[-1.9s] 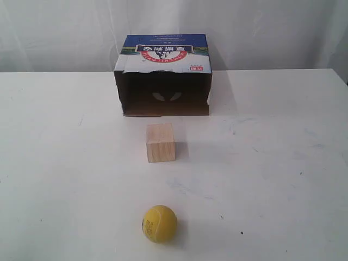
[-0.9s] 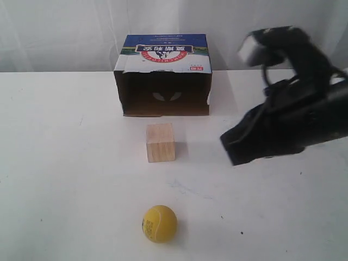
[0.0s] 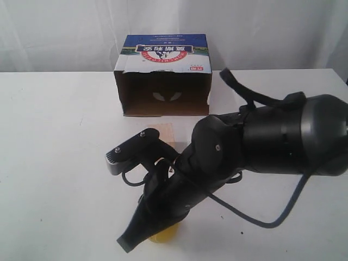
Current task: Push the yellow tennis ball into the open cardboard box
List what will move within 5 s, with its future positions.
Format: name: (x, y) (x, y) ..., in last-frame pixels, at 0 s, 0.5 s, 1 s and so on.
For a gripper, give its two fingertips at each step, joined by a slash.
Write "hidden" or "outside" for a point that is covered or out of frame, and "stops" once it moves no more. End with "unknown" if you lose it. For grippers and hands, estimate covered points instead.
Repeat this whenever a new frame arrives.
yellow tennis ball: (162, 225) (162, 225) (163, 223) (174, 213) (194, 203) (209, 199) (217, 191) (218, 187) (217, 189) (216, 190) (216, 186)
robot's right gripper: (141, 222)/(141, 222) (142, 221)/(142, 221) (147, 219)/(147, 219) (171, 196)/(171, 196) (183, 165)/(183, 165) (194, 205)/(194, 205) (204, 198)/(204, 198) (208, 187)/(208, 187) (213, 173)/(213, 173) (219, 186)/(219, 186) (211, 181)/(211, 181)

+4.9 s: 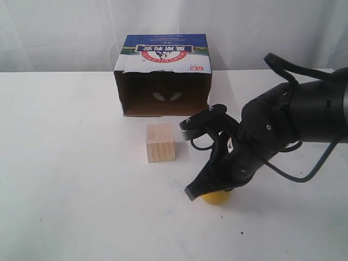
yellow tennis ball: (215, 189) (218, 178) (226, 162) (231, 153) (229, 150) (222, 146) (215, 139) (202, 131) (167, 98) (150, 74) (160, 73)
robot's right gripper: (214, 186)/(214, 186) (216, 157)/(216, 157) (226, 147)/(226, 147) (235, 150)/(235, 150) (232, 147)/(232, 147) (216, 129)/(216, 129) (231, 128)/(231, 127) (219, 150)/(219, 150) (209, 26)/(209, 26) (229, 65)/(229, 65) (254, 57)/(254, 57)

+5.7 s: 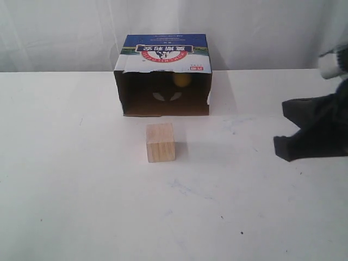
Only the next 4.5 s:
yellow tennis ball: (182, 78) (183, 82) (180, 81) (176, 77) (163, 74) (145, 71) (151, 70) (159, 71) (152, 73) (148, 74)
robot's right gripper: (287, 108)/(287, 108) (335, 173)/(335, 173) outside outside outside outside stops

